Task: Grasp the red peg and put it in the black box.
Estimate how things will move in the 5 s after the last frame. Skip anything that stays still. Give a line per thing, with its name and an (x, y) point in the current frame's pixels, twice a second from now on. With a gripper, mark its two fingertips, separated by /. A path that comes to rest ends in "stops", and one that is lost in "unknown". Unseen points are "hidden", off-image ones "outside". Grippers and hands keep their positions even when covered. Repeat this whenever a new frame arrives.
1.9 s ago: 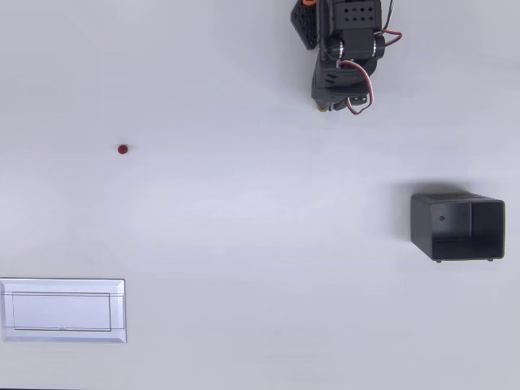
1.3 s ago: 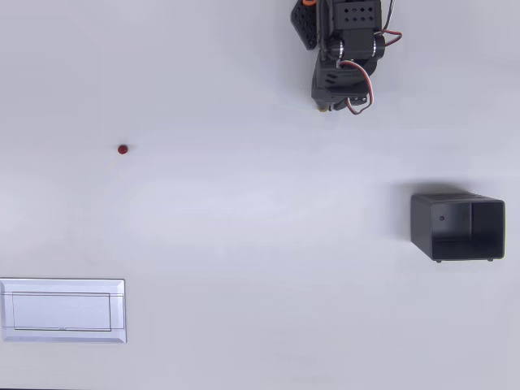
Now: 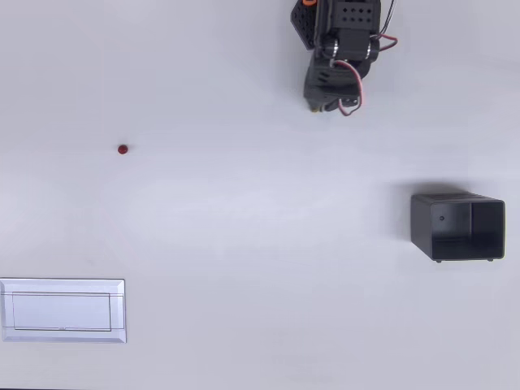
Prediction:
black robot gripper: (314, 110)/(320, 110) (262, 109)/(269, 114) (221, 107)/(228, 116) (200, 106)/(206, 115) (171, 114)/(177, 126) (160, 119)/(175, 145) (152, 124)/(172, 157) (141, 130)/(161, 163) (128, 134)/(149, 167) (119, 138)/(139, 171) (117, 139)/(137, 172)

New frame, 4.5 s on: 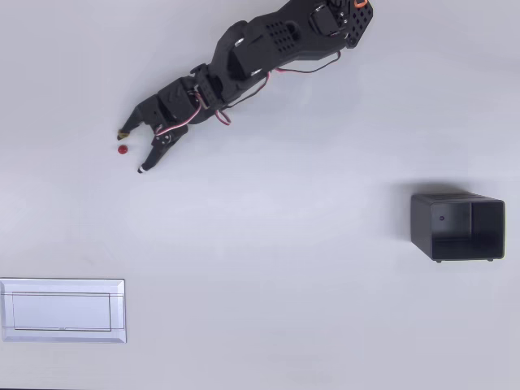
red peg: (123, 149) (123, 149) (123, 149) (123, 149) (123, 149) (123, 149) (122, 149) (127, 146) (173, 172) (283, 215) (378, 231)
black robot gripper: (119, 138)/(139, 171) (117, 139)/(137, 172) (115, 139)/(134, 172) (113, 140)/(132, 172) (114, 143)/(130, 170) (115, 146)/(126, 166) (115, 146)/(122, 160) (120, 142)/(125, 153) (165, 169)/(174, 179) (274, 216)/(288, 221) (370, 236)/(385, 234)

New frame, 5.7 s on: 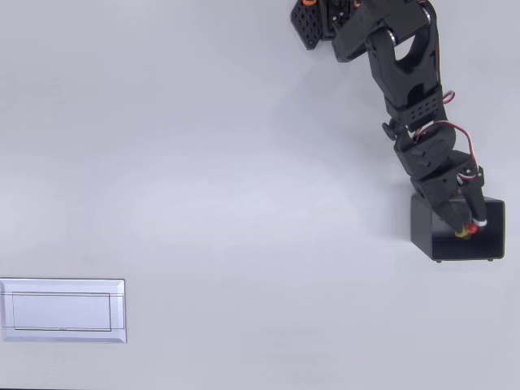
black robot gripper: (466, 237)/(481, 227) (470, 244)/(494, 229) (458, 242)/(481, 229) (412, 225)/(426, 220) (365, 191)/(373, 188) (339, 143)/(346, 142) (323, 113)/(329, 113) stops

